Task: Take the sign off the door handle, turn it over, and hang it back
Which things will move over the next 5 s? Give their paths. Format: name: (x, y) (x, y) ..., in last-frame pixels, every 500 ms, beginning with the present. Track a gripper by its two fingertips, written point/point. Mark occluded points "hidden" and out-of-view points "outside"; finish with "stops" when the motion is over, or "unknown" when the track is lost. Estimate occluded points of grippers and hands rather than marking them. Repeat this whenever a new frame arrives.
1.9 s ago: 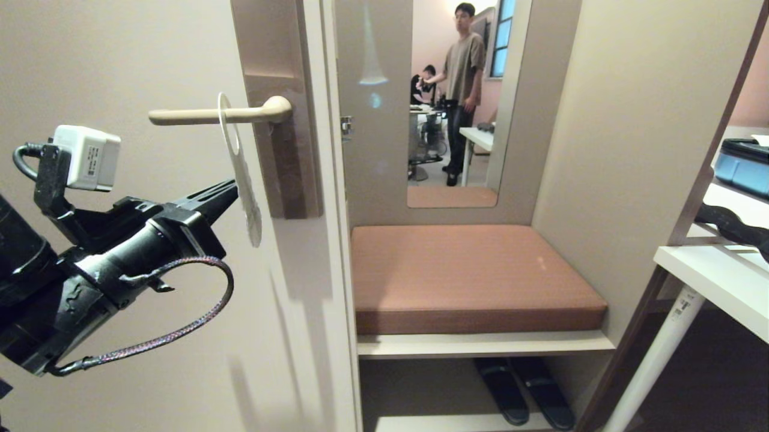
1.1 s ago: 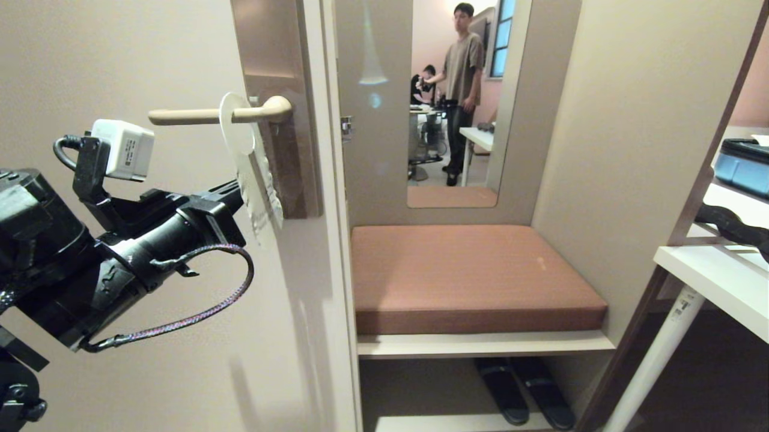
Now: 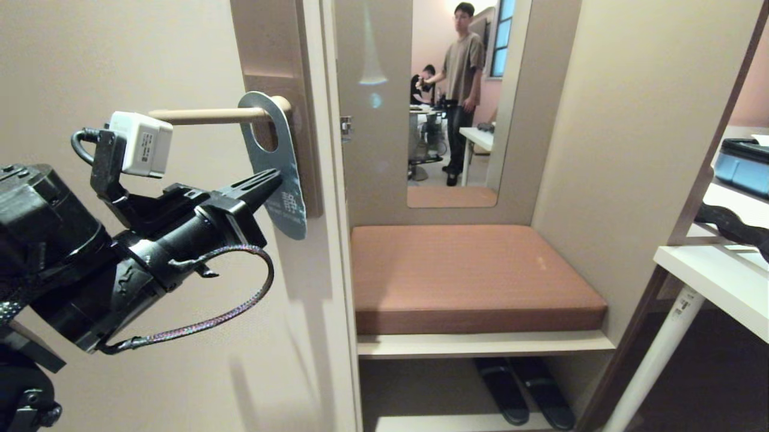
robot's left gripper: (275, 175)/(276, 175) (285, 167)/(286, 167) (291, 160)/(292, 160) (287, 156)/(288, 156) (273, 181)/(274, 181) (250, 203)/(251, 203) (227, 220)/(228, 220) (215, 228)/(216, 229) (193, 248)/(194, 248) (142, 274)/(143, 275) (82, 296)/(84, 296)

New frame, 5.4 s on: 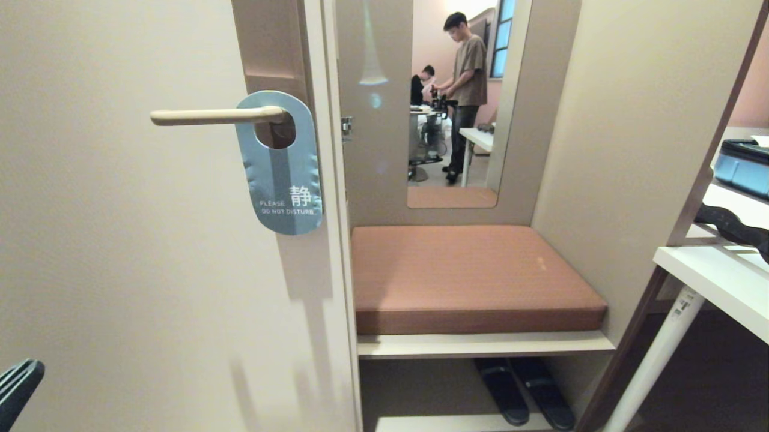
blue do-not-disturb sign: (279, 162) (279, 162) (279, 162) (279, 162) (279, 162) (279, 162) (279, 162) (279, 162) (296, 162) (362, 163) (386, 162)
robot's left gripper: (36, 367)/(38, 368) outside outside outside stops

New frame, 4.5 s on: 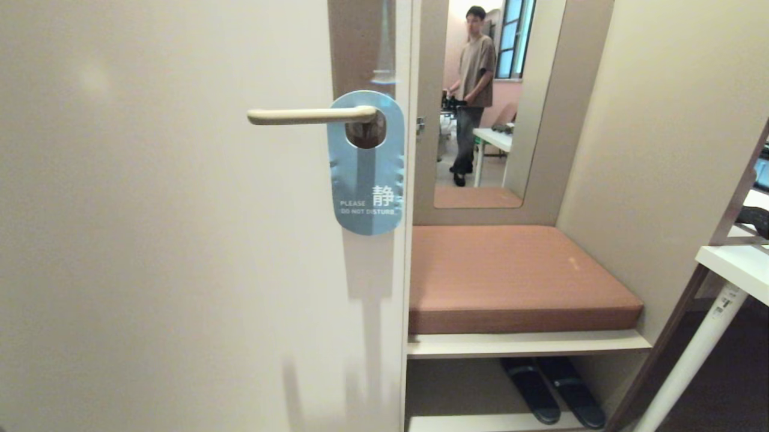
blue do-not-disturb sign: (367, 163) (388, 162) stops

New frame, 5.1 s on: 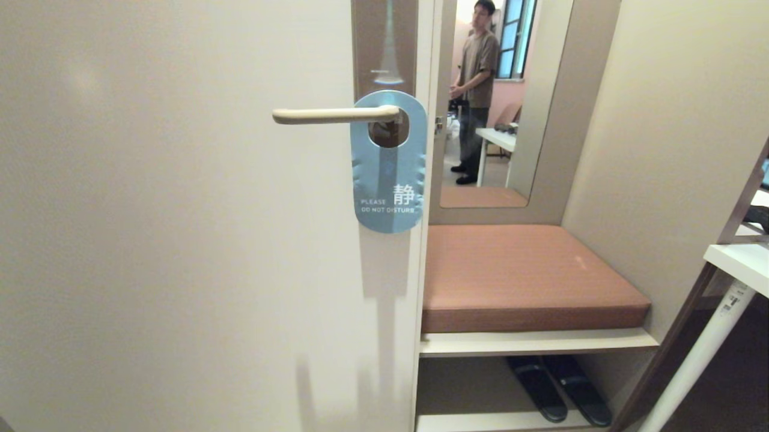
robot's right gripper: outside outside outside outside outside outside outside outside (694, 163)/(695, 162) (611, 164)/(611, 164) (543, 180)/(543, 179)

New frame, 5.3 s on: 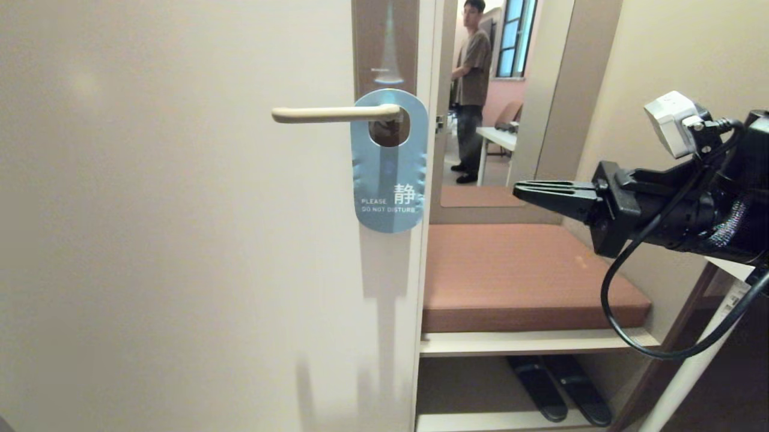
robot's right gripper: (516, 184)/(517, 181) (486, 204)/(490, 176) (478, 212)/(480, 173) (459, 206)/(460, 164) (439, 213)/(440, 166) (430, 212)/(433, 165) (418, 207)/(422, 160) (411, 214)/(415, 166) (399, 209)/(405, 162) (385, 209)/(393, 161) (379, 209)/(389, 162)

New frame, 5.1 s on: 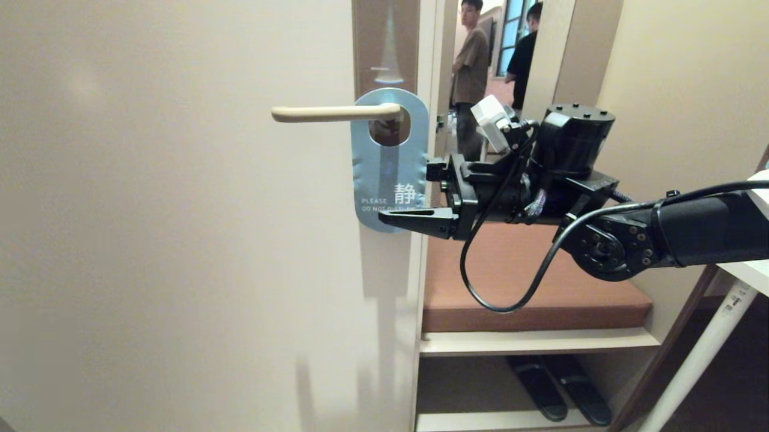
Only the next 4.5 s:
blue do-not-disturb sign: (389, 162) (389, 162) (387, 164) (387, 165) (383, 164) (373, 164) (367, 161) (363, 156) (361, 152) (359, 149)
robot's right gripper: (379, 209)/(388, 161) (377, 206)/(386, 159) (381, 182)/(382, 175) (382, 180)/(382, 179) (376, 181)/(376, 180) (358, 184)/(358, 183) (357, 181)/(358, 180) (354, 176)/(355, 175) (353, 171)/(354, 170) (354, 167)/(355, 166)

